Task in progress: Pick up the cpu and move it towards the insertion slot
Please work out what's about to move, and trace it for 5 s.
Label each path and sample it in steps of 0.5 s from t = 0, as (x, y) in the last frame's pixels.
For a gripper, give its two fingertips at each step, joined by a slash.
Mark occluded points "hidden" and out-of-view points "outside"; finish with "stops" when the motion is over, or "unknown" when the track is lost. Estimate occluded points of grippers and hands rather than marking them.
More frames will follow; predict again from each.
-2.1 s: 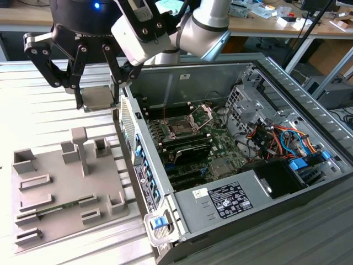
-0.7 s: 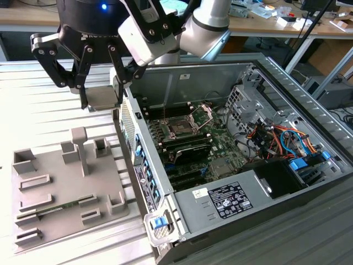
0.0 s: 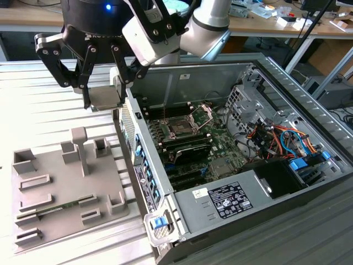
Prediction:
square silver CPU: (105, 98) (107, 98) (110, 97) (115, 97) (118, 96) (121, 96) (123, 96) (126, 96) (130, 95) (133, 95) (135, 95)
gripper: (119, 99)/(90, 104) (121, 99)/(91, 103) (125, 99)/(96, 103) (129, 98)/(100, 102) (131, 98)/(103, 102) (133, 98)/(105, 102) (136, 97)/(108, 101) (138, 97)/(111, 101) (141, 97)/(114, 101) (144, 96)/(117, 100) (147, 96)/(120, 100)

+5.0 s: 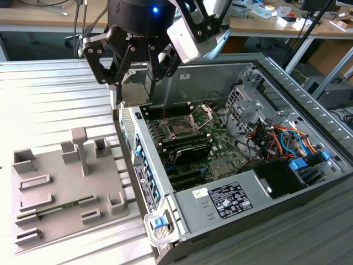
square silver CPU: (135, 95) (138, 94) (140, 94) (142, 94) (145, 94) (148, 93) (151, 93) (154, 93) (157, 92) (160, 92) (163, 92)
gripper: (147, 96)/(120, 100) (149, 96)/(123, 99) (151, 95)/(125, 99) (154, 95)/(128, 99) (156, 95)/(131, 98) (159, 94)/(133, 98) (161, 94)/(136, 98) (164, 94)/(139, 97) (165, 94)/(141, 97) (168, 93)/(144, 97) (172, 93)/(148, 96)

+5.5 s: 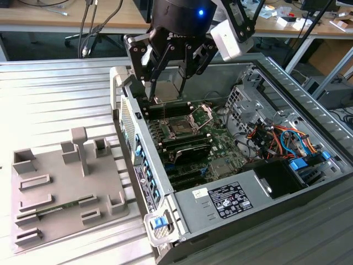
square silver CPU: (166, 92) (169, 91) (172, 91) (175, 91) (178, 91) (181, 90) (184, 89) (186, 89) (188, 89) (191, 89) (193, 88)
gripper: (175, 92)/(151, 96) (178, 92)/(154, 96) (180, 92)/(157, 95) (183, 91)/(160, 95) (186, 91)/(163, 94) (189, 90)/(167, 94) (191, 90)/(169, 93) (194, 90)/(172, 93) (195, 90)/(174, 93) (199, 89)/(177, 92) (202, 89)/(180, 92)

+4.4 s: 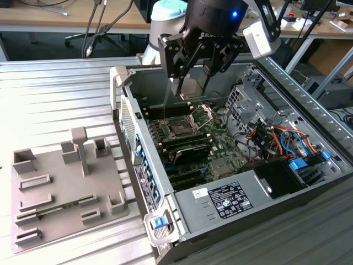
square silver CPU: (190, 89) (193, 88) (195, 88) (198, 88) (200, 87) (203, 87) (206, 87) (208, 87) (211, 86) (213, 86) (215, 86)
gripper: (198, 89)/(176, 92) (201, 89)/(180, 92) (204, 88)/(183, 91) (206, 88)/(185, 91) (208, 88)/(187, 91) (210, 87)/(190, 90) (213, 87)/(192, 90) (214, 87)/(194, 90) (216, 87)/(196, 89) (218, 86)/(199, 89) (220, 86)/(201, 89)

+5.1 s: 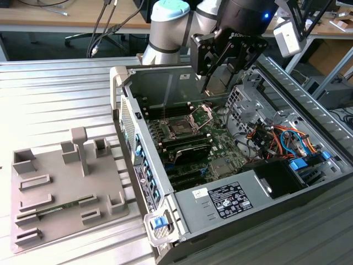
square silver CPU: (216, 86) (218, 85) (220, 85) (222, 85) (225, 85) (227, 84) (229, 84) (231, 84) (234, 83) (236, 83) (238, 83)
gripper: (221, 86)/(202, 89) (223, 86)/(204, 89) (226, 85)/(207, 88) (227, 85)/(209, 88) (229, 85)/(211, 88) (231, 85)/(213, 87) (234, 84)/(215, 87) (236, 84)/(218, 87) (238, 84)/(220, 87) (240, 84)/(222, 86) (242, 83)/(225, 86)

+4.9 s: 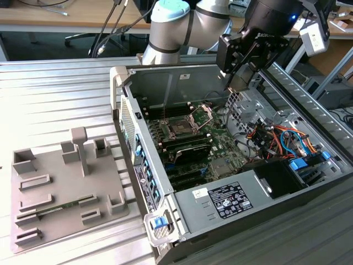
square silver CPU: (238, 83) (240, 82) (242, 82) (243, 82) (244, 82) (245, 82) stops
gripper: (242, 83)/(224, 86) (244, 83)/(226, 86) (245, 83)/(228, 85) (247, 83)/(230, 85) (248, 82)/(231, 85) stops

